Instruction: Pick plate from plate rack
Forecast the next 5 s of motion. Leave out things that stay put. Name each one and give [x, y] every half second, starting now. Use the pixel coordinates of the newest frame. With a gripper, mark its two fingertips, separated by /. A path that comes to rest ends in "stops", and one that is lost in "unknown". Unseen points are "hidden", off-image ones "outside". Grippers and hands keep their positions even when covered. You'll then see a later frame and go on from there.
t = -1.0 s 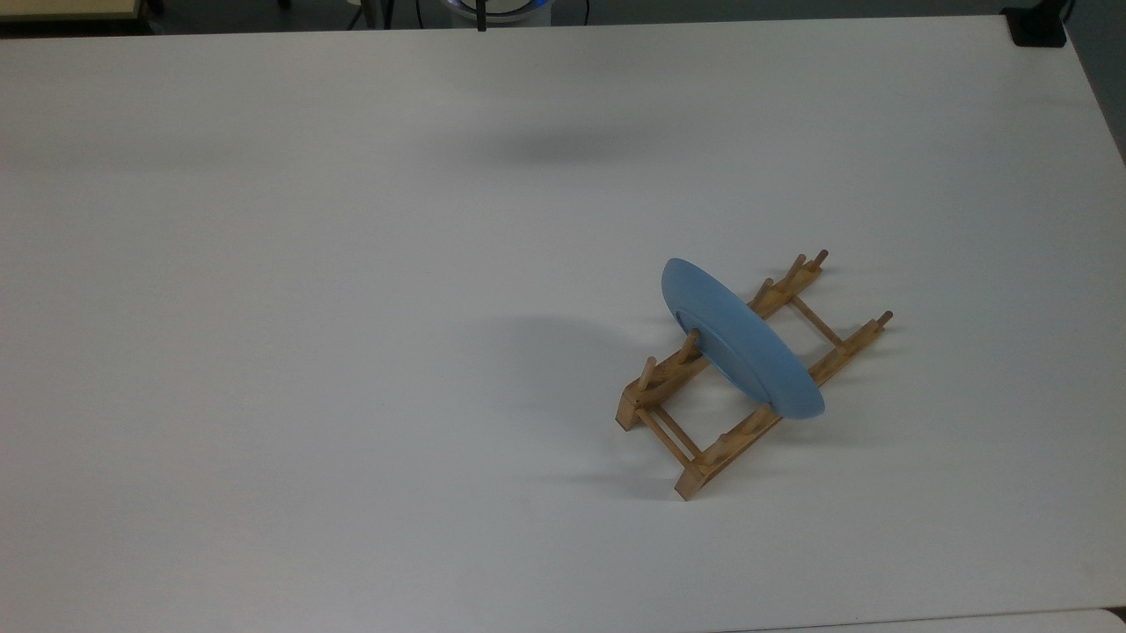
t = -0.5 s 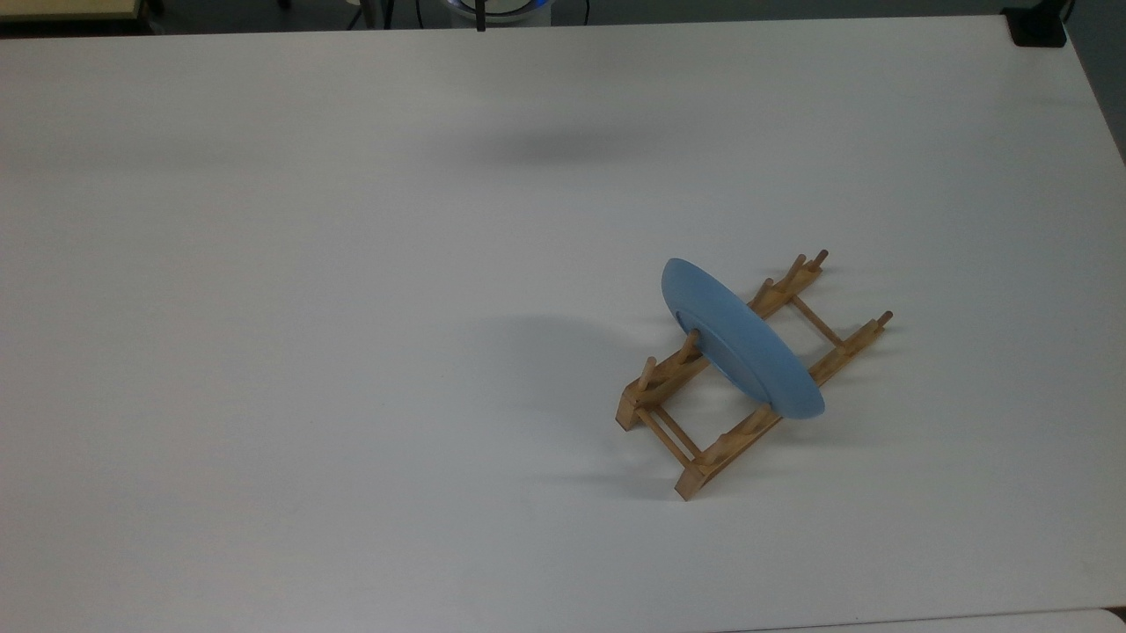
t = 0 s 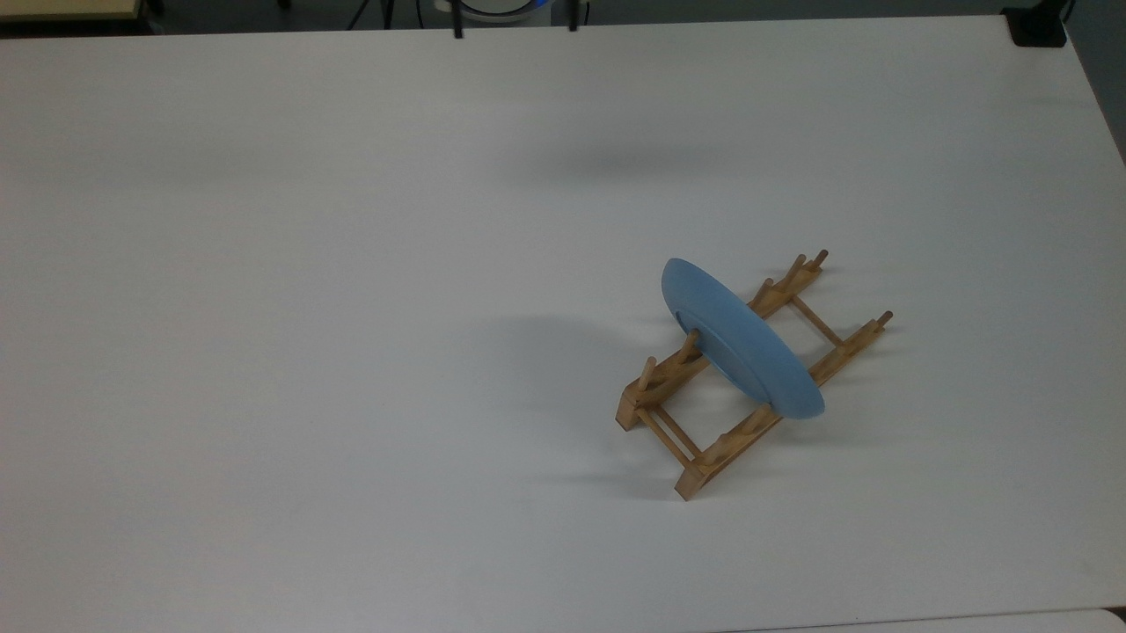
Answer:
blue plate: [741, 339] [741, 339] [741, 339] [741, 336] [742, 327] [744, 317] [694, 294] [577, 268] [521, 196] [511, 160] [502, 166]
gripper: [467, 33]/[570, 29] [584, 117]/[687, 128] [649, 238]/[697, 247] [652, 263]/[696, 274] [664, 270]/[676, 273] [649, 273]/[654, 275] [597, 240]/[602, 241] [471, 227]/[476, 228] [415, 188]/[420, 187] [435, 178]/[438, 176] [428, 196]/[431, 194]

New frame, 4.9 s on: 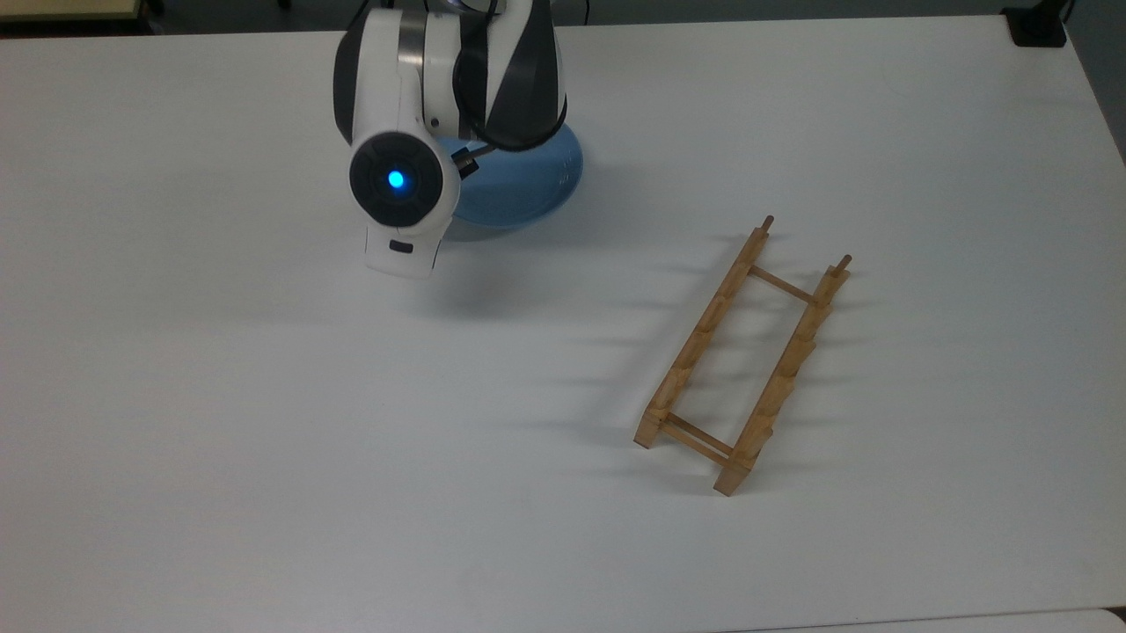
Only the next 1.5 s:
gripper: [429, 194]/[432, 192] [417, 205]/[439, 192] [387, 203]/[461, 179] [381, 108]/[474, 101]

